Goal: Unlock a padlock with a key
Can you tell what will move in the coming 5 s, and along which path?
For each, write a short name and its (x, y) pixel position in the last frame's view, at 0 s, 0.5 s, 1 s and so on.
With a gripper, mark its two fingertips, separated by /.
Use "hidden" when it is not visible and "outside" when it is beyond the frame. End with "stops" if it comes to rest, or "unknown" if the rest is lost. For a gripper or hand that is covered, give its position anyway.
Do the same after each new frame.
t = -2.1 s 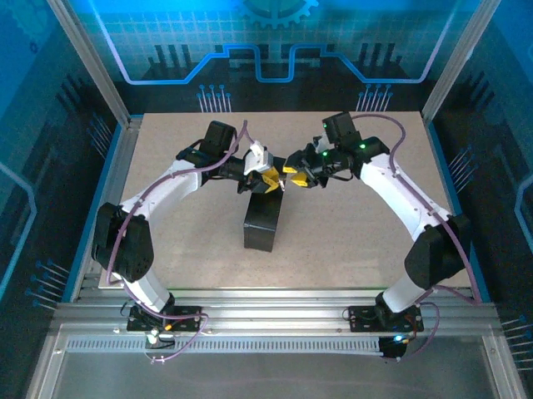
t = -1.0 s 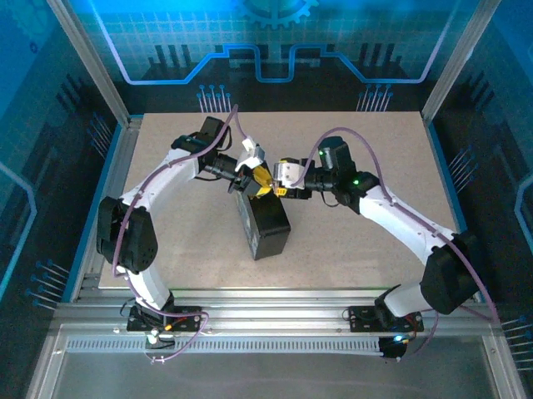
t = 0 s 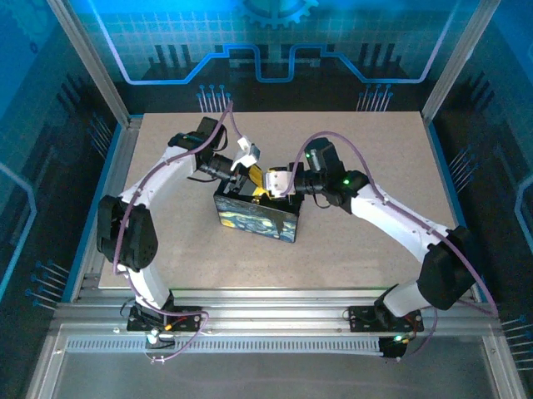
black box with Starry Night lid: (258, 208) (257, 207) (256, 207) (248, 207) (242, 211) (240, 209) (236, 208) (228, 208) (224, 208) (221, 208) (219, 206)
small padlock: (262, 188) (261, 187) (260, 187) (255, 189) (249, 194) (245, 188) (239, 187) (228, 186) (222, 188) (219, 188) (217, 186)
robot's left gripper: (266, 183)/(265, 189) (264, 182)/(263, 188) (263, 182)/(263, 187) (263, 177)/(262, 187) (242, 161)/(245, 173) (220, 159)/(229, 166) (218, 167)/(226, 171) (209, 162)/(218, 165) (195, 162)/(206, 163) (196, 161)/(205, 161) (186, 163)/(199, 163)
robot's right gripper: (266, 191)/(265, 180) (263, 188)/(263, 180) (262, 189)/(261, 179) (260, 188)/(260, 183) (256, 196)/(257, 192) (252, 190)/(253, 188) (243, 191)/(244, 189) (235, 188)/(237, 186) (230, 190)/(231, 188) (224, 192)/(225, 190) (225, 188)/(227, 187)

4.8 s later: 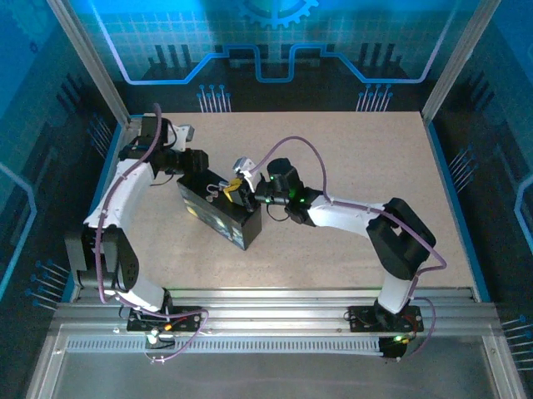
small padlock: (218, 187) (216, 185) (213, 185) (209, 184) (213, 177) (223, 170) (301, 167) (326, 185) hidden hidden (326, 187)
robot's left gripper: (192, 161)/(204, 161) (184, 165)/(196, 165) (186, 164)/(195, 164) (185, 161)/(193, 161) (192, 164)/(200, 164) (195, 166)/(204, 165) (189, 156)/(202, 155) (189, 153)/(203, 152) (184, 152)/(199, 151) (167, 153)/(196, 148) (167, 153)/(195, 148)
robot's right gripper: (226, 190)/(227, 188) (223, 189)/(225, 187) (218, 192)/(219, 190) (216, 187)/(218, 185) (218, 182)/(220, 181) (228, 173)/(230, 172) (304, 173)/(306, 173) (326, 187)/(340, 190) (261, 178)/(283, 167) (217, 215)/(237, 197) (212, 223)/(233, 202)

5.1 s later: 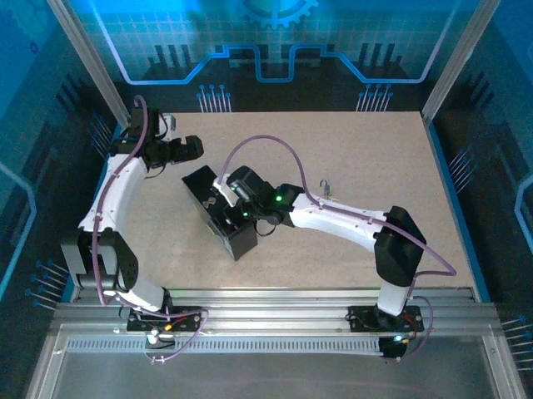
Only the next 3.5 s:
black box with Starry Night lid: (220, 213) (225, 205) (238, 196) stops
robot's left gripper: (167, 153)/(195, 148) (167, 153)/(195, 148) (178, 154)/(206, 150) (188, 155)/(215, 151) (186, 155)/(214, 151) (171, 169)/(199, 168) (167, 187)/(196, 187) (168, 181)/(197, 180)
robot's right gripper: (212, 222)/(234, 202) (221, 207)/(241, 195) (254, 185)/(269, 184) (254, 194)/(265, 200) (260, 183)/(278, 180) (318, 175)/(344, 168) (343, 191)/(369, 189) (341, 190)/(368, 186)

